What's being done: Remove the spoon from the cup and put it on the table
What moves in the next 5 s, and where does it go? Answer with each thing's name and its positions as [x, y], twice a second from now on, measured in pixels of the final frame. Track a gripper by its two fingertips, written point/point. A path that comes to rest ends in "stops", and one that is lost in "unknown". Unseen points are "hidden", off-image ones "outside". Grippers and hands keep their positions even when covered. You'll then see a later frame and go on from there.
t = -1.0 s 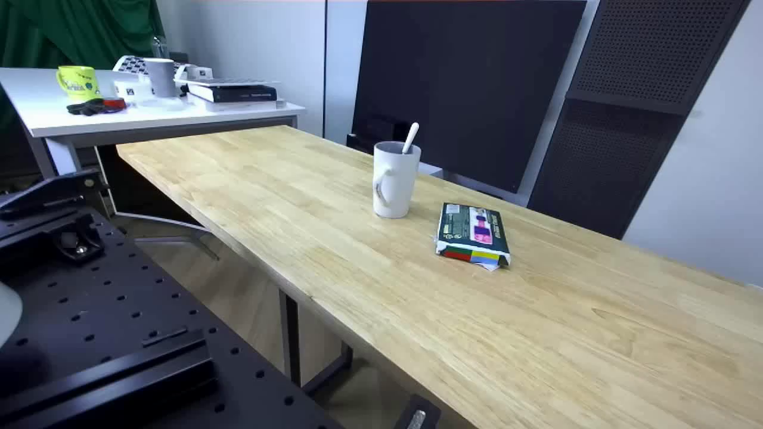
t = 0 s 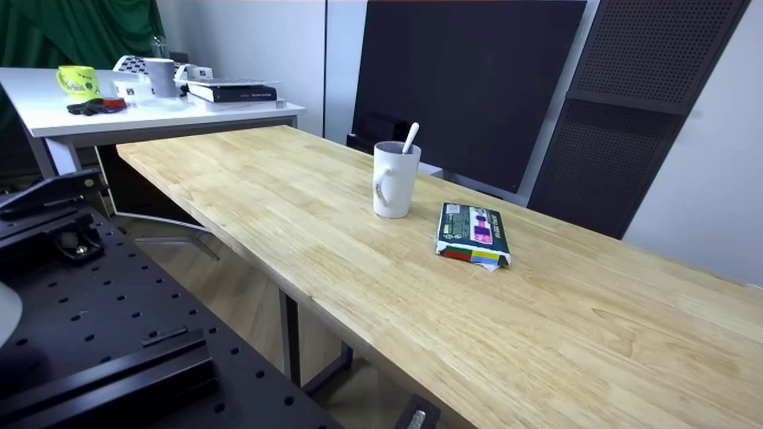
black two-finger robot gripper: outside outside outside [375, 47]/[432, 52] [386, 52]/[441, 58] [396, 63]/[449, 70] [403, 95]/[453, 104] [406, 122]/[452, 132] [403, 123]/[448, 135] [397, 123]/[443, 134] [397, 126]/[439, 136]

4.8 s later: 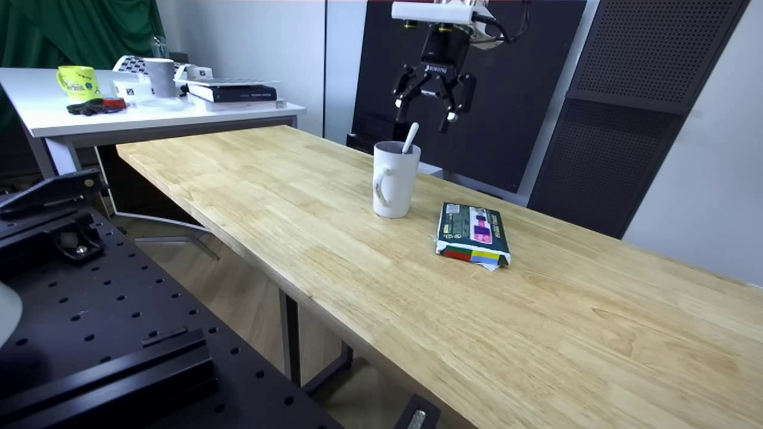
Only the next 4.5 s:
white-handled metal spoon: [399, 164] [399, 164] [404, 156] [409, 147] [402, 135] [385, 121] [368, 106] [360, 126] [354, 157] [349, 187]
black two-finger robot gripper: [397, 123]/[441, 133] [398, 131]/[437, 140] [406, 125]/[432, 131] [414, 118]/[428, 121] [410, 107]/[417, 109] [394, 93]/[401, 95] [377, 79]/[385, 81] [366, 92]/[381, 96] [357, 115]/[381, 121] [348, 136]/[381, 144]

